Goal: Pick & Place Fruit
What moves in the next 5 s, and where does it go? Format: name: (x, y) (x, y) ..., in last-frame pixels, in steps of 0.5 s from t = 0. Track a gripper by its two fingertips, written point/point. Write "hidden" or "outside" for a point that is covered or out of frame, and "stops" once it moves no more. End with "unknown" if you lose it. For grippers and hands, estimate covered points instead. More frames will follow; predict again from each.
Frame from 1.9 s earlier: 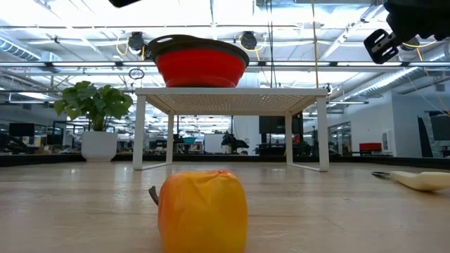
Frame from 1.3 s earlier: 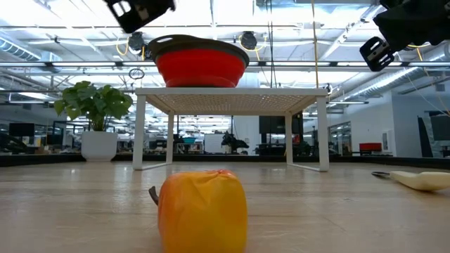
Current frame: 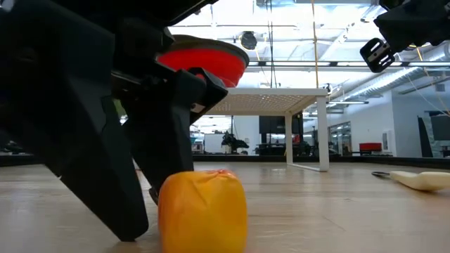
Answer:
yellow-orange toy fruit: (202, 213) (218, 208) (243, 200) hidden hidden hidden hidden hidden hidden hidden hidden
robot's left gripper: (209, 214)/(168, 232) (198, 221)/(197, 222) (232, 142)/(232, 142) outside outside outside outside outside outside outside (201, 37)/(201, 37)
robot's right gripper: (375, 25)/(374, 25) (375, 25)/(374, 26) (375, 25)/(374, 26) (376, 24)/(375, 25) (376, 24)/(375, 25) (377, 28)/(376, 29) (377, 30)/(376, 31) stops

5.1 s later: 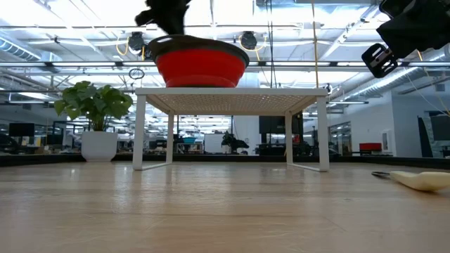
robot's left gripper: (189, 45)/(189, 45) (172, 50)/(172, 50) (184, 45)/(184, 45) (185, 52)/(185, 52) (181, 51)/(187, 47) (175, 7)/(177, 4) outside outside (110, 0)/outside (100, 27)/(99, 26) (104, 50)/(104, 50)
robot's right gripper: (378, 33)/(377, 34) (378, 33)/(377, 34) (378, 33)/(377, 34) (378, 33)/(377, 34) (378, 33)/(377, 34) (378, 33)/(377, 34) (378, 33)/(377, 34) (378, 33)/(377, 34) (378, 32)/(377, 33) (383, 16)/(382, 16) (344, 70)/(344, 71)

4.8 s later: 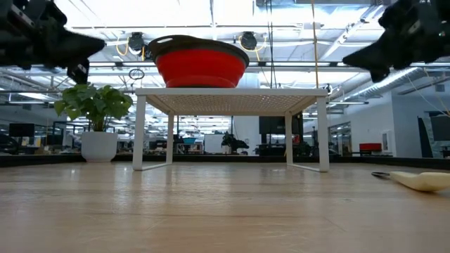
robot's left gripper: (104, 41)/(103, 40) (104, 49)/(104, 49) (104, 49)/(104, 48) (105, 51)/(104, 50) (104, 55)/(104, 54) (105, 55)/(103, 54) (105, 55)/(103, 54) (105, 55)/(104, 54) (105, 55)/(103, 54) (105, 55)/(103, 53) (104, 58)/(103, 57)
robot's right gripper: (345, 59)/(345, 59) (349, 67)/(348, 67) (350, 42)/(350, 42) (344, 11)/(343, 11) (331, 2)/(331, 2) (366, 26)/(366, 26) (391, 47)/(391, 47) (385, 42)/(386, 43) (384, 34)/(389, 54) (371, 19)/(380, 44) (397, 66)/(417, 85)

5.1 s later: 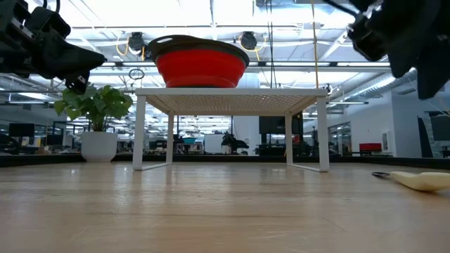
knife with cream handle: (416, 181) (416, 181) (416, 181) (416, 181) (416, 181) (415, 181) (415, 181) (424, 150) (423, 120) (378, 91) (333, 62)
robot's left gripper: (104, 58)/(103, 57) (104, 60)/(103, 59) (103, 60)/(102, 59) (97, 57)/(95, 56) (95, 55)/(93, 53) (94, 55)/(93, 53) (94, 55)/(93, 53) (94, 55)/(93, 54) (94, 54)/(93, 53) (95, 49)/(93, 47) (95, 48)/(93, 46)
robot's right gripper: (393, 80)/(416, 97) (381, 132)/(409, 141) (368, 137)/(397, 148) (377, 133)/(415, 147) (373, 159)/(411, 171) (382, 187)/(423, 197) (399, 192)/(413, 195) (426, 166)/(438, 168) (429, 113)/(440, 115) (380, 72)/(387, 76) (328, 30)/(332, 34)

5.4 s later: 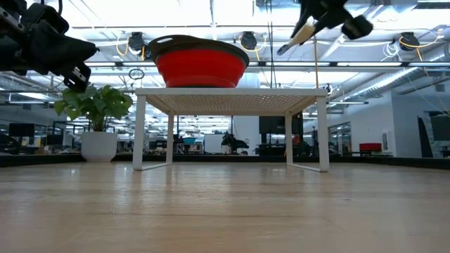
knife with cream handle: (297, 39) (283, 67) (276, 78) (282, 83) (284, 84) stops
robot's right gripper: (299, 39)/(303, 42) (283, 66)/(287, 68) (276, 78)/(281, 81) (283, 88)/(287, 90) (281, 88)/(285, 90) (281, 88)/(284, 90) (281, 88)/(285, 90) (281, 88)/(285, 90) (281, 88)/(287, 91) (276, 85)/(289, 92) (279, 58)/(290, 67)

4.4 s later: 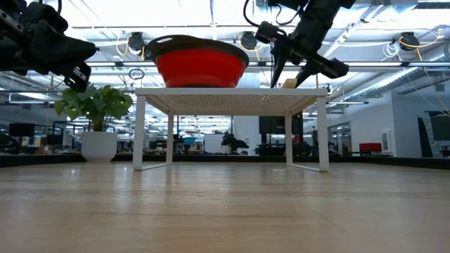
robot's right gripper: (276, 85)/(289, 92) (278, 67)/(290, 75) (286, 33)/(293, 41) (310, 26)/(310, 26) (336, 33)/(336, 34) (362, 38)/(362, 39) (371, 49)/(370, 50) (361, 77)/(361, 78) (358, 75)/(358, 75) stops

